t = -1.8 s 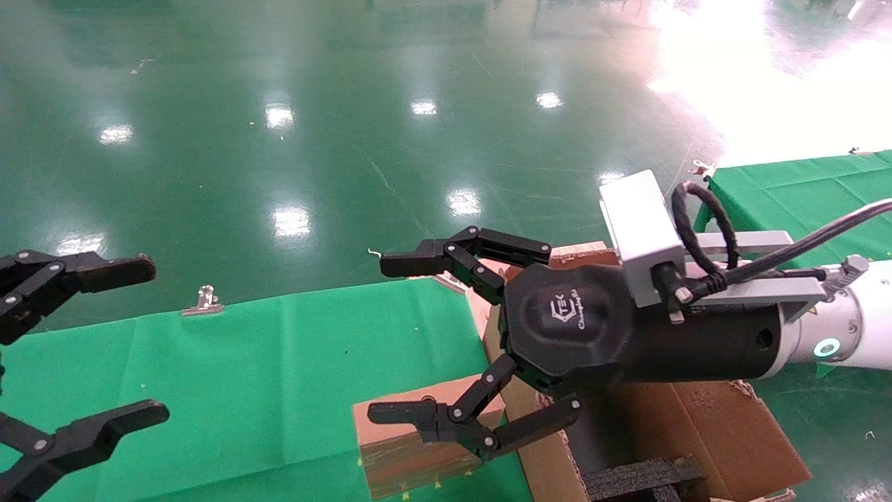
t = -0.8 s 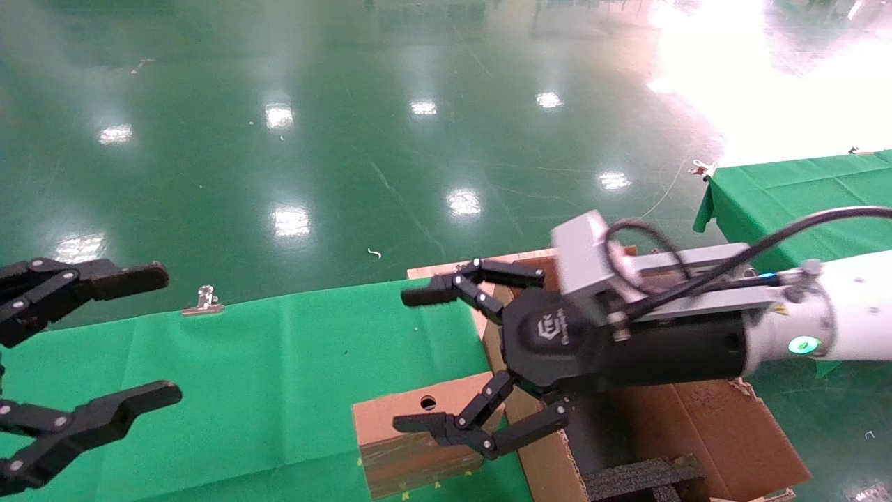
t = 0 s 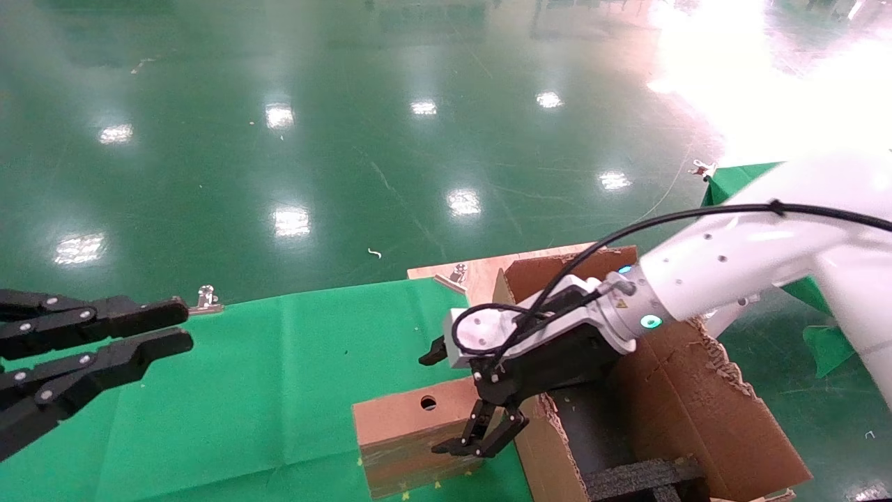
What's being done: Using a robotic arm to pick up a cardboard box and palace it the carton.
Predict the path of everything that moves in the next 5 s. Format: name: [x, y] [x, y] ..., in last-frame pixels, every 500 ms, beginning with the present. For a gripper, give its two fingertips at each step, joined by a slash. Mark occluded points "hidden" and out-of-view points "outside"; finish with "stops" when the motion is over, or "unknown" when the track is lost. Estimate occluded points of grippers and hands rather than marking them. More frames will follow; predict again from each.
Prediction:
small brown cardboard box with hole: [425, 434] [425, 434] [425, 434] [426, 434] [428, 435] [414, 388] [500, 363] [586, 337] [672, 312] [687, 345] [689, 346]
robot's left gripper: [87, 362]/[82, 330] [87, 349]/[86, 341] [87, 353]/[84, 337] [83, 377]/[75, 318] [67, 410]/[54, 299] [56, 424]/[43, 293] stops
robot's right gripper: [436, 445]/[424, 376] [459, 439]/[437, 379] [467, 440]/[441, 383] [461, 438]/[440, 388] [452, 428]/[440, 400] [438, 367]/[432, 348] [450, 252]/[446, 231] [561, 238]/[559, 217] [692, 312]/[692, 292] [717, 355]/[717, 335] [705, 345]/[711, 330]

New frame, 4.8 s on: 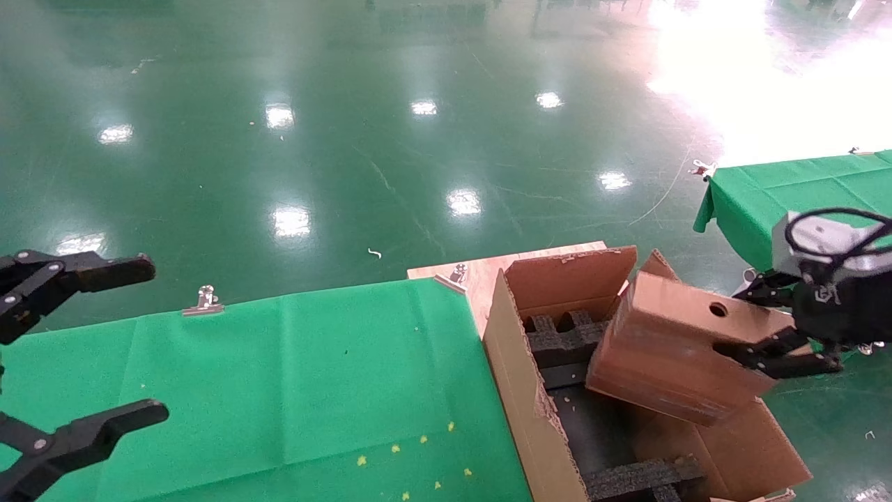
small brown cardboard box with hole: [687, 347] [693, 344] [698, 351] [695, 358] [693, 365] [690, 372] [679, 380] [675, 380] [676, 373] [677, 367] [673, 376]
robot's right gripper: [709, 348]/[711, 330] [705, 347]/[715, 336] [703, 348]/[716, 340] [707, 348]/[722, 343] [708, 358]/[723, 354] [700, 368]/[714, 365] [688, 378]/[700, 374] [679, 386]/[690, 383] [673, 397]/[684, 395] [680, 368]/[690, 365] [677, 376]/[687, 373]

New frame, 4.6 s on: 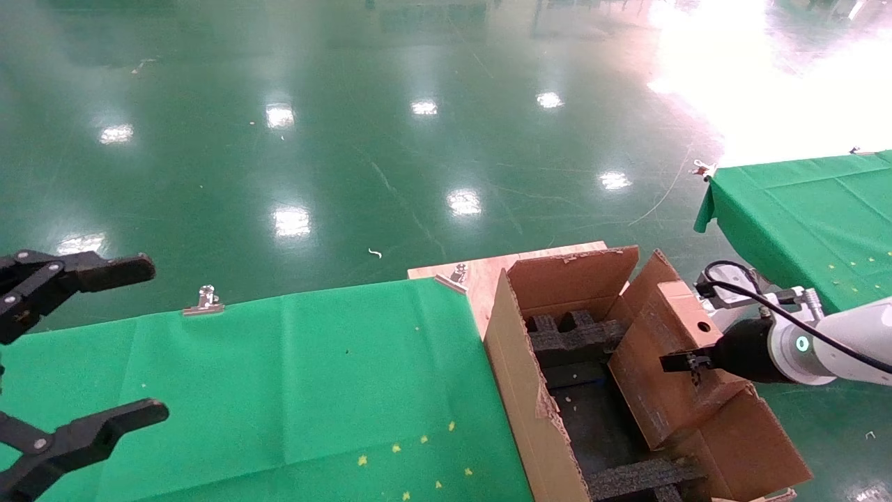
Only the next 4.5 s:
small brown cardboard box with hole: [677, 365] [672, 379] [666, 393] [659, 403] [657, 404] [646, 406] [631, 407] stops
robot's right gripper: [681, 364]/[691, 361] [675, 382]/[684, 379] [665, 403]/[674, 400] [658, 412]/[667, 410] [656, 412]/[667, 409] [649, 399]/[674, 393] [599, 321]/[639, 312] [525, 260]/[569, 254] [487, 277]/[530, 264] [425, 315]/[463, 285]

